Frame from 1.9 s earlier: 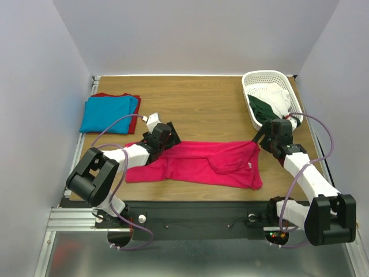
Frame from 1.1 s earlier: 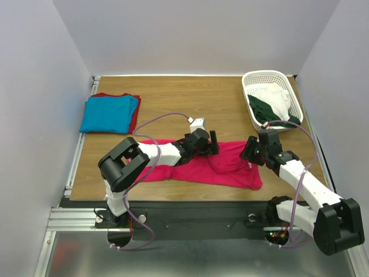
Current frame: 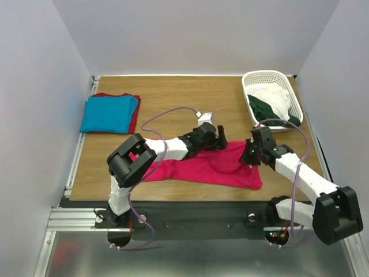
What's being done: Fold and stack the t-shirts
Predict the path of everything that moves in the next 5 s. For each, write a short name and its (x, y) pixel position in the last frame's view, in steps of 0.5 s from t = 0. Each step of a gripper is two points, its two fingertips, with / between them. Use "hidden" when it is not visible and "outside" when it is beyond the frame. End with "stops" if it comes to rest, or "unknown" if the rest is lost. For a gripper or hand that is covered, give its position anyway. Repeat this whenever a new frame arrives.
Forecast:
robot's left gripper: (210, 144)/(227, 142) (218, 143)/(235, 143) (225, 150)/(240, 150) (220, 147)/(236, 146) (218, 146)/(234, 145) (218, 145)/(233, 144) (217, 144)/(232, 143) (215, 142)/(230, 141) stops
robot's right gripper: (238, 161)/(239, 161) (238, 165)/(238, 165) (239, 169)/(239, 170) (240, 165)/(246, 167) (219, 167)/(228, 167) (217, 165)/(225, 165) (212, 163)/(222, 164) (217, 164)/(217, 164) (215, 161)/(221, 162) (218, 164)/(229, 165) (227, 168)/(238, 170)

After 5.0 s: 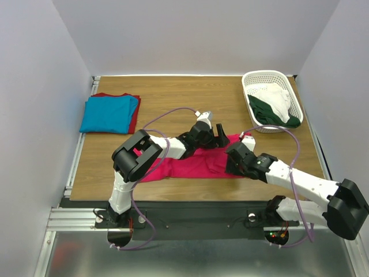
robot's right gripper: (227, 168)/(238, 170) (229, 172)/(239, 173) (233, 174)/(235, 174) (237, 168)/(237, 168) (247, 158)/(247, 158) (229, 156)/(242, 157) (213, 159)/(222, 158) (208, 160)/(217, 159) (213, 161)/(214, 161) (208, 162)/(208, 162) (205, 167)/(217, 166)

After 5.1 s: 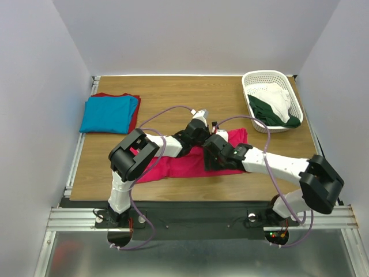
pink t-shirt: (187, 156) (187, 156) (187, 156) (184, 154) (179, 149) (177, 146) (175, 143) (177, 141) (187, 143) stops
robot's left gripper: (211, 141)/(226, 139) (209, 132)/(225, 131) (182, 149)/(199, 148) (177, 153)/(194, 151) (177, 151)/(193, 146) (170, 145)/(187, 139) (165, 160)/(182, 155) (172, 163)/(187, 158) (188, 170)/(203, 166) (189, 160)/(206, 155) (165, 167)/(182, 161)
robot's right gripper: (206, 166)/(219, 165) (214, 158)/(230, 158) (227, 155)/(243, 157) (222, 142)/(237, 145) (212, 116)/(226, 118) (210, 114)/(227, 113) (206, 124)/(222, 123) (204, 117)/(220, 117) (202, 111)/(217, 110) (202, 110)/(218, 108) (203, 125)/(219, 123)

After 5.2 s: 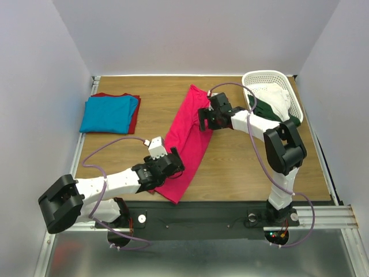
pink t-shirt: (187, 143) (189, 143) (195, 143) (199, 144) stops
robot's left gripper: (164, 167)/(181, 161) (167, 173)/(184, 167) (183, 178)/(199, 173) (200, 175)/(217, 173) (182, 175)/(199, 172) (173, 189)/(190, 186) (175, 194)/(191, 191) (176, 195)/(192, 192) (178, 197)/(189, 195) (183, 198)/(185, 198) (184, 201)/(185, 201)
robot's right gripper: (201, 128)/(216, 126) (200, 128)/(215, 126) (199, 124)/(215, 122) (200, 122)/(215, 120) (212, 134)/(229, 134) (216, 180)/(232, 181) (218, 191)/(230, 192) (220, 194)/(226, 195) (221, 194)/(222, 195) (221, 195)/(222, 195) (220, 198)/(220, 198)

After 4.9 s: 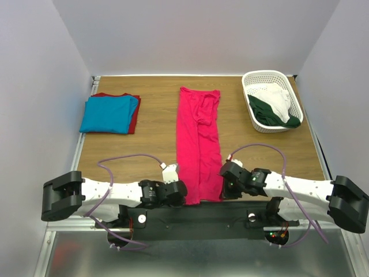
pink t-shirt: (199, 145) (197, 147) (197, 141) (197, 135) (198, 130) (198, 127) (197, 131) (196, 137) (196, 143) (196, 147) (197, 141)
robot's left gripper: (184, 200)/(185, 200) (183, 196)/(184, 196) (179, 175)/(180, 175) (184, 157)/(184, 157) (183, 141)/(183, 141) (183, 136)/(184, 136) (187, 159)/(188, 159) (187, 178)/(187, 178) (184, 183)/(185, 183) (184, 193)/(184, 192) (187, 181)/(187, 180)
robot's right gripper: (221, 197)/(221, 197) (213, 189)/(213, 189) (209, 175)/(209, 175) (213, 159)/(213, 159) (212, 142)/(212, 142) (207, 137)/(207, 137) (212, 163)/(212, 163) (210, 184)/(210, 184) (210, 189)/(210, 189) (212, 198)/(212, 198) (213, 177)/(213, 177)

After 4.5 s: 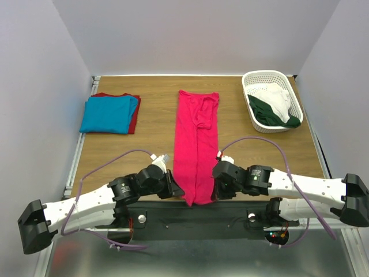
pink t-shirt: (196, 147) (197, 140) (198, 134) (198, 130) (198, 128) (199, 126) (199, 125) (199, 125) (199, 125) (197, 125) (195, 127)
robot's left gripper: (184, 192)/(184, 192) (187, 178)/(187, 178) (187, 156)/(187, 156) (186, 138)/(187, 138) (184, 132)/(184, 132) (182, 128)/(182, 128) (175, 123)/(188, 119) (192, 141)/(203, 140) (194, 149)/(201, 148) (190, 149)/(198, 149) (187, 155)/(195, 154)
robot's right gripper: (212, 197)/(212, 197) (213, 175)/(213, 175) (217, 154)/(217, 154) (214, 139)/(214, 139) (215, 135)/(215, 135) (216, 130)/(216, 130) (210, 127)/(226, 126) (208, 139)/(224, 138) (204, 141)/(219, 140) (194, 139)/(209, 138) (192, 111)/(208, 111)

